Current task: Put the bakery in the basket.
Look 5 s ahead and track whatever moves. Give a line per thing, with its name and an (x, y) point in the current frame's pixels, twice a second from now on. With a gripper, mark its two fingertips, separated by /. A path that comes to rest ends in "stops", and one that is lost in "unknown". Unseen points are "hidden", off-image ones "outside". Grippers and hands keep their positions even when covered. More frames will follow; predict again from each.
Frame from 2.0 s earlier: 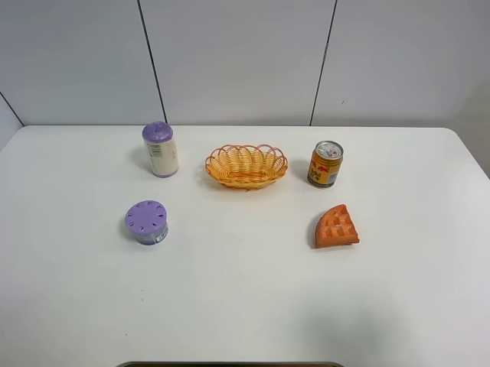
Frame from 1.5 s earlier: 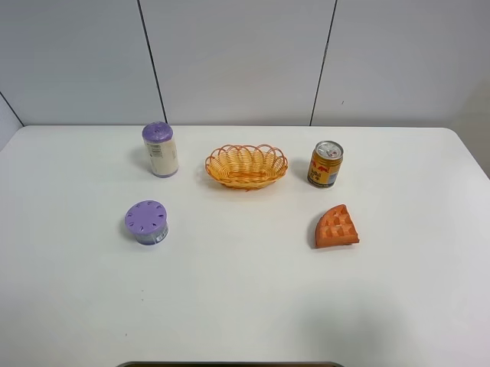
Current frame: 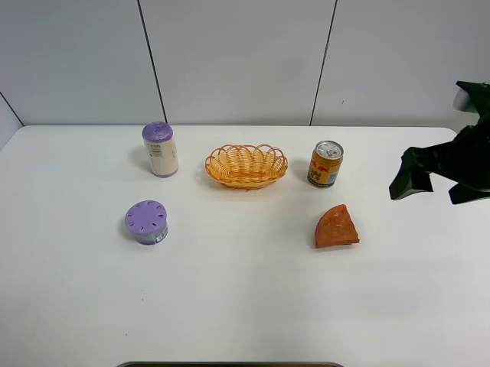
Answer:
orange waffle wedge: (336, 228) (336, 228) (336, 228) (336, 228) (336, 228) (336, 228) (337, 228) (338, 228) (339, 229) (342, 219) (348, 190)
black robot gripper: (392, 199)/(452, 203) (363, 210)/(420, 213) (334, 222)/(387, 224) (325, 226)/(377, 229) (316, 231)/(367, 234) (312, 232)/(362, 235) (315, 232)/(362, 233) (318, 232)/(360, 232) (321, 232)/(359, 231) (323, 223)/(362, 221) (329, 194)/(370, 193)

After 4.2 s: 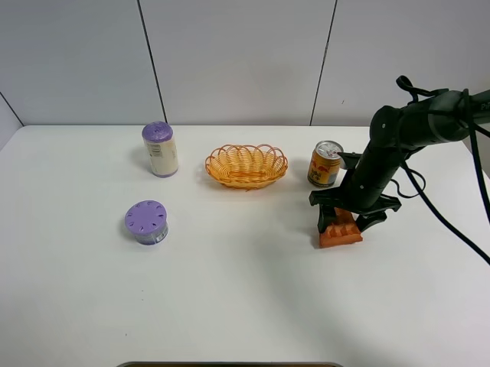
orange waffle wedge: (339, 229) (343, 214) (350, 178) (304, 113) (264, 144) (259, 157) (256, 164) stops
black robot gripper: (321, 232)/(359, 231) (324, 218)/(364, 217) (331, 183)/(373, 181) (286, 117)/(327, 114) (247, 147)/(283, 141) (243, 160)/(277, 154) (247, 153)/(283, 147) (263, 115)/(308, 109) (278, 78)/(332, 72) (315, 46)/(380, 41) (424, 98)/(482, 95)

